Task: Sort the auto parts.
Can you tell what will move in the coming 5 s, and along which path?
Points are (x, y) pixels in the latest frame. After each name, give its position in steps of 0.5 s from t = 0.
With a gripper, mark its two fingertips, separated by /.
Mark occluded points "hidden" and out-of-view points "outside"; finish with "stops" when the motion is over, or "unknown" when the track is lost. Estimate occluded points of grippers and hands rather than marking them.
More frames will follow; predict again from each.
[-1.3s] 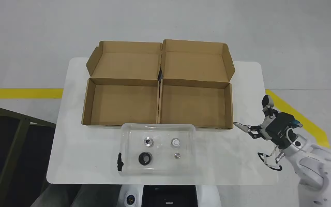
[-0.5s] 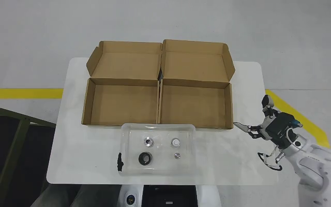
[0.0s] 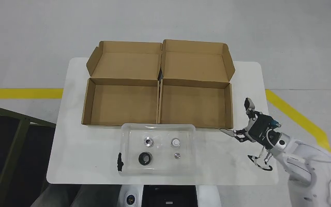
small white bottle: (175, 142) (175, 142) (175, 142) (175, 142) (175, 142) (175, 142) (175, 142) (172, 142) (164, 137) (161, 125) (164, 112)
robot's right gripper: (219, 131)/(242, 100) (195, 144)/(209, 107) (178, 158)/(184, 118) (173, 164)/(176, 126) (172, 165)/(174, 128) (171, 158)/(173, 132) (172, 152)/(173, 134) (169, 148)/(169, 138) (158, 145)/(158, 133) (156, 130)/(158, 116) (160, 120)/(162, 105)

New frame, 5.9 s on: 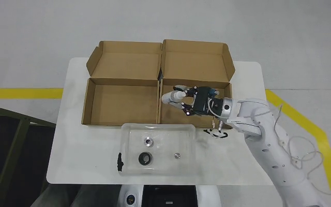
robot's right gripper: (169, 102)/(173, 90) (171, 96)/(174, 87) (169, 96)/(173, 88) (168, 98)/(172, 89) (166, 106)/(177, 75) (165, 124)/(172, 87) (167, 156)/(169, 116) (173, 169)/(170, 131) (177, 167)/(173, 131) (177, 166)/(172, 132) (178, 170)/(171, 136)

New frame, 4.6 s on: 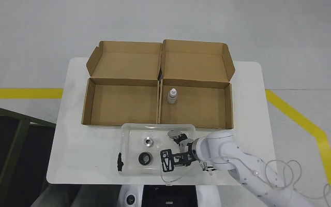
small metal fitting: (177, 156) (177, 156) (177, 156) (177, 156) (176, 155) (169, 146) (161, 136) (163, 121) (171, 105) (179, 97) (185, 96)
robot's right gripper: (177, 167)/(171, 133) (179, 170)/(172, 136) (179, 169)/(173, 142) (178, 164)/(174, 148) (177, 159)/(176, 153) (168, 158)/(166, 152) (159, 141)/(159, 135) (163, 124)/(163, 117) (171, 109)/(173, 101) (178, 100)/(181, 93) (185, 98)/(188, 91)

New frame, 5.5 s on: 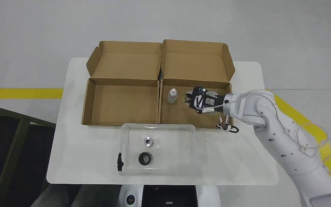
robot's right gripper: (185, 102)/(186, 97) (183, 102)/(184, 97) (184, 102)/(185, 97) (183, 105)/(185, 95) (182, 104)/(185, 91) (176, 117)/(179, 100) (160, 145)/(160, 125) (150, 153)/(149, 134) (152, 149)/(151, 132) (151, 150)/(150, 134) (149, 148)/(148, 132)

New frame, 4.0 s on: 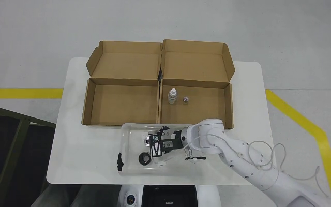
hollow metal cylinder: (148, 142) hidden hidden hidden hidden hidden (136, 137) (133, 124) (135, 108) (136, 100) (135, 98)
robot's right gripper: (152, 149)/(151, 132) (151, 150)/(150, 134) (149, 148)/(148, 132) (147, 150)/(146, 134) (145, 148)/(144, 138) (139, 149)/(138, 139) (134, 144)/(133, 133) (129, 131)/(130, 118) (130, 115)/(132, 102) (132, 105)/(135, 93) (130, 103)/(132, 92)

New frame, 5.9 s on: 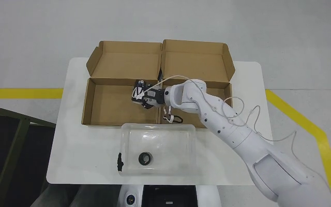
robot's right gripper: (134, 101)/(136, 92) (139, 98)/(140, 89) (141, 100)/(142, 92) (142, 103)/(143, 92) (137, 103)/(137, 89) (124, 104)/(124, 88) (127, 121)/(127, 102) (136, 146)/(135, 127) (143, 165)/(140, 144) (150, 170)/(147, 146) (149, 168)/(146, 146)

